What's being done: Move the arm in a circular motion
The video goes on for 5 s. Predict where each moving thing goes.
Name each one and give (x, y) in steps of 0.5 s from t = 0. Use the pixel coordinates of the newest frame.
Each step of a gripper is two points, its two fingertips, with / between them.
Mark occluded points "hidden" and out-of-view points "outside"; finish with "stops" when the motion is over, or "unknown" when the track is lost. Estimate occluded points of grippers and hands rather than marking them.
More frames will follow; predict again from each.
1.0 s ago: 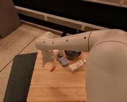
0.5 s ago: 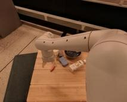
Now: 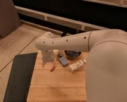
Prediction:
robot's right gripper: (44, 67)/(56, 66) (44, 67)/(56, 66) (44, 67)/(56, 66) (56, 57)/(67, 58) (65, 49)/(76, 50) (66, 48)/(77, 50) (76, 39)/(86, 40) (60, 42)/(70, 41) (53, 47)/(63, 45) (50, 51)/(61, 51) (67, 51)/(78, 54)

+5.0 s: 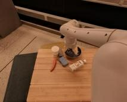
robot's right gripper: (67, 51)/(78, 54) (74, 44)/(85, 46) (62, 41)/(72, 40) (50, 45)/(60, 43) (45, 52)/(56, 50) (52, 54)/(63, 53) (69, 50)/(80, 51) (74, 42)/(85, 43) (64, 41)/(74, 40) (52, 46)/(62, 43) (48, 53)/(59, 50)

